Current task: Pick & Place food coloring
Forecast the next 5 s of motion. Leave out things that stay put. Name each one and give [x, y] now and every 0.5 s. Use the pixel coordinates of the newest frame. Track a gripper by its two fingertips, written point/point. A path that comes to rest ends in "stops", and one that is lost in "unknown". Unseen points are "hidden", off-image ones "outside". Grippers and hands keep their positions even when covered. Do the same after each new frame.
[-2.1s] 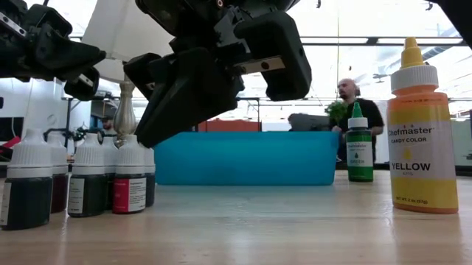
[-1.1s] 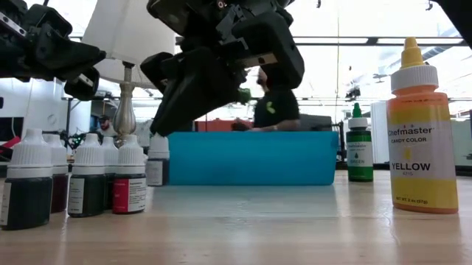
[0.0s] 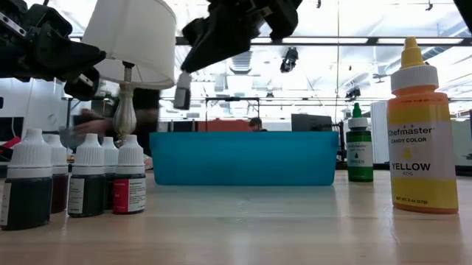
small dropper bottle with white label: [184, 90] [204, 119] [224, 148] [244, 177] stops
robot's right gripper: [184, 72]/[184, 72] [228, 92]/[228, 92] [236, 114]/[236, 114] [236, 107]/[236, 107] [243, 106]/[247, 113] [232, 127]/[249, 140] [225, 141]/[243, 152] [233, 145]/[252, 154] [230, 144]/[250, 154] [229, 133]/[248, 143] [194, 14]/[200, 34]

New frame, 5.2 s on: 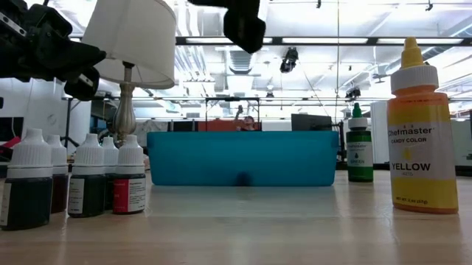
small dropper bottle with red label: [130, 175] [130, 175] [130, 175] [130, 175] [130, 175] [130, 175] [130, 175] [130, 175] [129, 175] [124, 175] [112, 175]
small dark green dropper bottle: [88, 176] [88, 176] [88, 176] [88, 176] [88, 176] [88, 176] [88, 176] [88, 176] [88, 176] [84, 176] [73, 177]
robot's right gripper: outside [184, 28]/[184, 29] [171, 35]/[161, 63] [127, 99]/[122, 120] [146, 141]/[144, 150] [137, 139]/[134, 148] [132, 152]/[131, 159] [127, 158]/[129, 164] [124, 162]/[128, 167] [134, 178]/[134, 178] [138, 178]/[138, 178]

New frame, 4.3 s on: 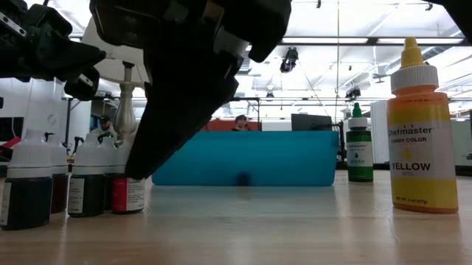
small dropper bottle with red label: [128, 175] [116, 175] [104, 175] [97, 175] stops
small dark green dropper bottle: [88, 176] [78, 176] [67, 177] [61, 177] stops
robot's right gripper: [134, 178]/[135, 179] [137, 179]/[137, 179] [132, 145]/[134, 148] [117, 125]/[123, 135] [120, 115]/[111, 121] [121, 95]/[98, 94] [130, 68]/[107, 70] [132, 82]/[109, 82] [136, 106]/[109, 105] [118, 102]/[93, 99] [115, 124]/[90, 119]

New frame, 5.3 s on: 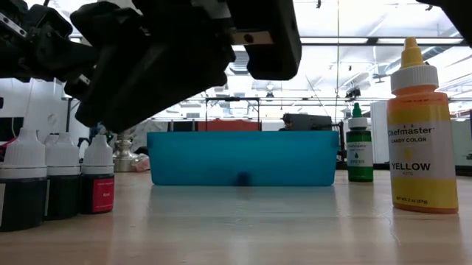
small dropper bottle with red label: [97, 175] [97, 175] [98, 175] [99, 175] [104, 176] [110, 175] [144, 153] [169, 92] [205, 80] hidden hidden
robot's right gripper: [107, 127]/[85, 121] [104, 132]/[84, 126] [107, 149]/[88, 142] [104, 154]/[87, 148] [104, 158]/[94, 155] [109, 162]/[102, 160] [142, 134]/[135, 134] [164, 74]/[160, 76] [205, 69]/[203, 71] [231, 101]/[231, 102] [232, 99]/[232, 99]

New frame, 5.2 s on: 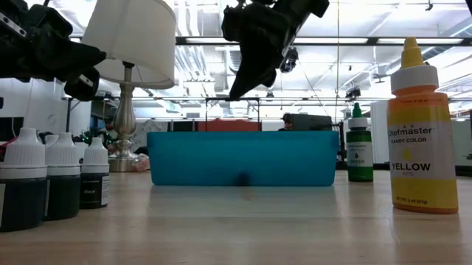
robot's right gripper: [231, 98]/[231, 98] [233, 82]/[233, 85] [189, 0]/[189, 29] [177, 4]/[173, 43] [142, 45]/[140, 72] [147, 36]/[127, 56] [126, 20]/[96, 31] [120, 39]/[97, 48] [112, 11]/[92, 24] [120, 94]/[97, 99] [109, 132]/[86, 130]

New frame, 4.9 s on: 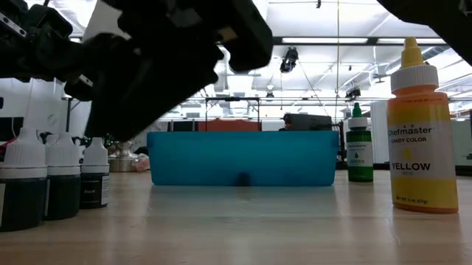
small dropper bottle with black label: [94, 174] [94, 174] [94, 174] [94, 174] [93, 174] [93, 174] [102, 172] [136, 91] [172, 91] [218, 101] [244, 114]
robot's right gripper: [117, 136]/[93, 135] [101, 144]/[79, 139] [97, 154]/[76, 148] [109, 174]/[86, 168] [99, 170]/[81, 165] [88, 166]/[82, 164] [95, 162]/[91, 161] [133, 82]/[130, 84] [156, 77]/[156, 79] [217, 94]/[217, 95] [243, 97]/[243, 99]

